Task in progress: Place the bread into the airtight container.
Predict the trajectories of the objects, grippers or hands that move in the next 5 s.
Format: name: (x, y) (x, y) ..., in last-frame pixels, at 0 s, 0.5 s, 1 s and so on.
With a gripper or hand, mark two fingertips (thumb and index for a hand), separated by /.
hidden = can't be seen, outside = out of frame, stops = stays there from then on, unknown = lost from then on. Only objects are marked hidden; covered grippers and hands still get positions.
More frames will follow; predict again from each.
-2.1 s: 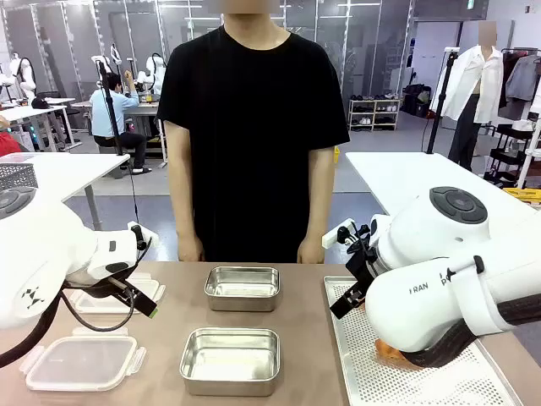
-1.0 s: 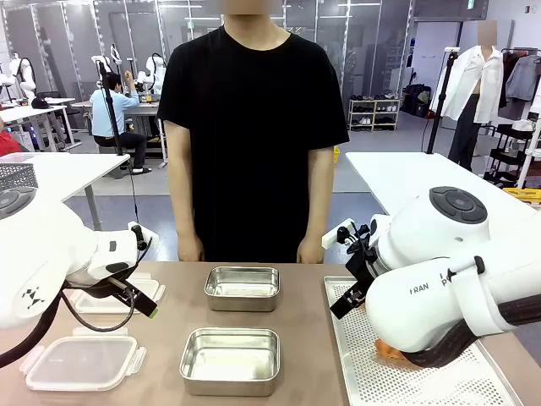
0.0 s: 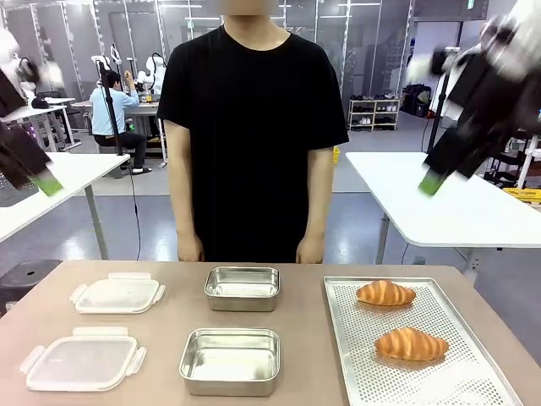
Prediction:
robot's left gripper: (72, 206)/(44, 197) outside outside stops
robot's right gripper: (458, 179)/(422, 194) outside/(502, 91) outside/(502, 93) (510, 136)/(496, 165) (449, 214)/(457, 252) (432, 270)/(441, 308) (427, 279)/(437, 315) (425, 285)/(435, 319) (415, 308)/(427, 341) (410, 314)/(420, 347) (404, 328)/(414, 359)

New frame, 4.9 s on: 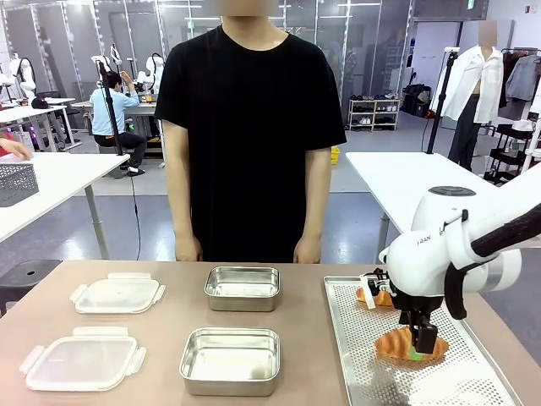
large croissant: (411, 344) (411, 344) (411, 339) (378, 326) (311, 324) (253, 338) (229, 345) (228, 349) (230, 359) stops
robot's right gripper: (405, 325)/(415, 357) (402, 341)/(407, 359) (402, 339)/(407, 355) (383, 324)/(386, 337) (303, 323)/(302, 338) (242, 344)/(238, 359) (225, 347)/(221, 360) (227, 339)/(219, 368) stops

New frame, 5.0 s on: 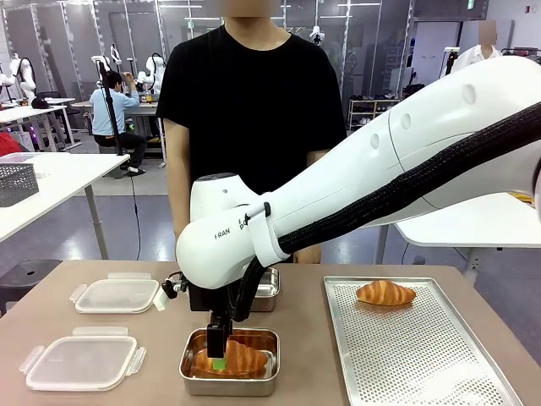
large clear plastic lid: (83, 361) (83, 361) (83, 361) (83, 361) (83, 361) (84, 359) (88, 350) (194, 277) (230, 331) (227, 354) (228, 354)
hand on the left: (200, 261)/(194, 271) (200, 261)/(194, 271) (200, 261)/(194, 271) (195, 250)/(192, 260) (191, 239)/(191, 249) (112, 267)/(109, 277) (52, 339)/(39, 344) (139, 282)/(145, 289) (184, 326)/(172, 337) (183, 348)/(167, 352) (188, 347)/(164, 360)
hand on the right: (295, 263)/(302, 273) (295, 263)/(302, 273) (295, 263)/(302, 273) (274, 245)/(276, 254) (253, 226)/(250, 236) (185, 259)/(182, 278) (140, 326)/(145, 346) (248, 271)/(238, 297) (281, 321)/(293, 326) (276, 349)/(293, 359) (270, 347)/(291, 366)
robot's right gripper: (228, 337)/(220, 368) (228, 337)/(220, 368) (253, 297)/(239, 324) (335, 268)/(315, 291) (412, 277)/(401, 303) (423, 281)/(417, 308) (416, 264)/(415, 292) (375, 264)/(375, 286) (479, 258)/(469, 276) outside outside

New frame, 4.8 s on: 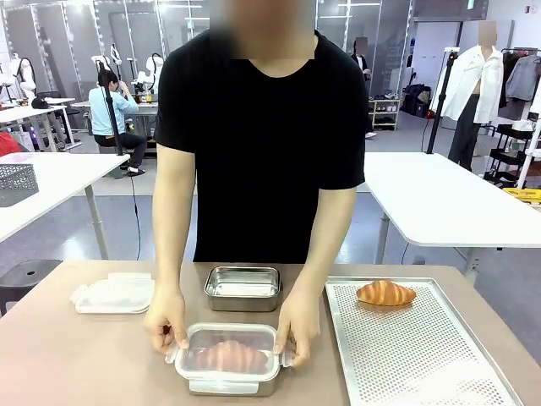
hand on the left: (185, 347)/(169, 352) (193, 347)/(157, 372) (217, 328)/(224, 376) (214, 343)/(181, 390) (199, 358)/(172, 395) (183, 297)/(153, 338) (191, 255)/(185, 260) (208, 261)/(202, 271) (220, 256)/(213, 262) (216, 252)/(211, 255) (209, 253)/(205, 258)
hand on the right: (276, 352)/(295, 364) (259, 341)/(286, 369) (249, 327)/(230, 370) (253, 359)/(252, 392) (263, 376)/(249, 387) (328, 293)/(342, 324) (314, 233)/(319, 239) (301, 261)/(307, 268) (302, 256)/(305, 263) (325, 257)/(329, 263) (302, 259)/(306, 265)
robot's right gripper: outside outside outside outside outside outside outside (464, 223)/(475, 256) (405, 245)/(416, 275) (400, 255)/(408, 283) (400, 250)/(408, 279)

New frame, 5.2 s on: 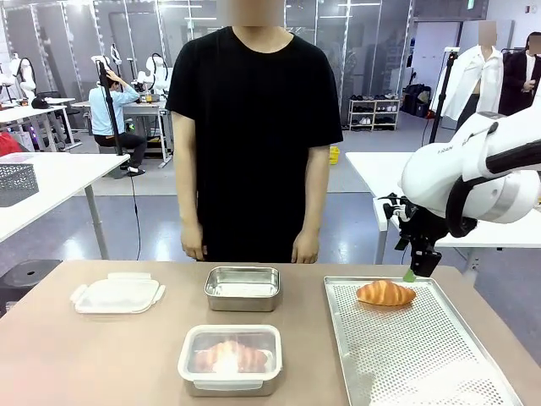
small croissant: (385, 293) (385, 293) (385, 293) (385, 293) (385, 293) (385, 291) (369, 276) (331, 261) (289, 266) (247, 271) (244, 275)
hand on the left: (205, 253)/(203, 260) (201, 255)/(197, 261) (200, 255)/(194, 261) (203, 256)/(199, 262) (204, 257)/(200, 263) (204, 257)/(200, 263) (204, 257)/(200, 263) (203, 257)/(199, 263) (201, 257)/(197, 263) (200, 257)/(194, 262) (196, 255)/(191, 261)
robot's right gripper: (399, 251)/(406, 279) (386, 259)/(393, 284) (384, 266)/(389, 288) (382, 278)/(387, 298) (380, 287)/(385, 304) (381, 291)/(384, 301) (372, 270)/(374, 282) (322, 254)/(321, 266) (277, 265)/(275, 276) (247, 269)/(244, 281) (244, 268)/(240, 287)

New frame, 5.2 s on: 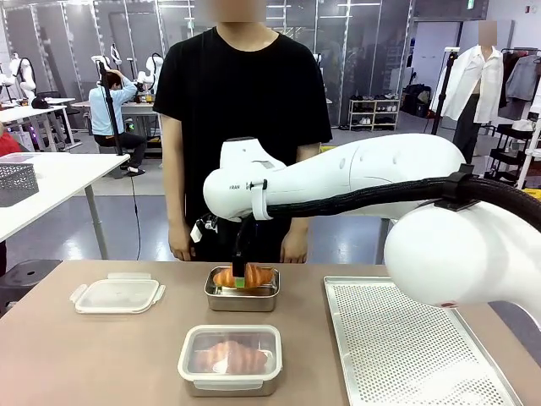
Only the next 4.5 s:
small croissant: (243, 277) (244, 293) stops
small clear plastic lid: (118, 294) (118, 294) (118, 294) (118, 294) (118, 294) (118, 294) (129, 280) (167, 248) (234, 248) (242, 281)
hand on the left: (194, 255)/(189, 261) (194, 255)/(188, 261) (194, 255)/(188, 261) (194, 255)/(188, 261) (192, 256)/(187, 261) (170, 255)/(163, 260) (125, 251)/(116, 256) (136, 247)/(129, 254) (201, 248)/(195, 257) (208, 277)/(198, 285)
hand on the right: (281, 261)/(287, 267) (280, 260)/(285, 266) (280, 260)/(285, 266) (280, 260)/(285, 266) (278, 260)/(282, 266) (251, 254)/(253, 261) (195, 242)/(191, 254) (204, 242)/(201, 249) (268, 240)/(273, 248) (278, 282)/(287, 288)
robot's right gripper: (245, 268)/(240, 286) (250, 261)/(246, 280) (248, 262)/(244, 281) (248, 262)/(244, 281) (252, 246)/(248, 264) (300, 177)/(296, 191) (405, 149)/(394, 163) (481, 150)/(459, 167) (518, 116)/(488, 128) (516, 116)/(486, 127)

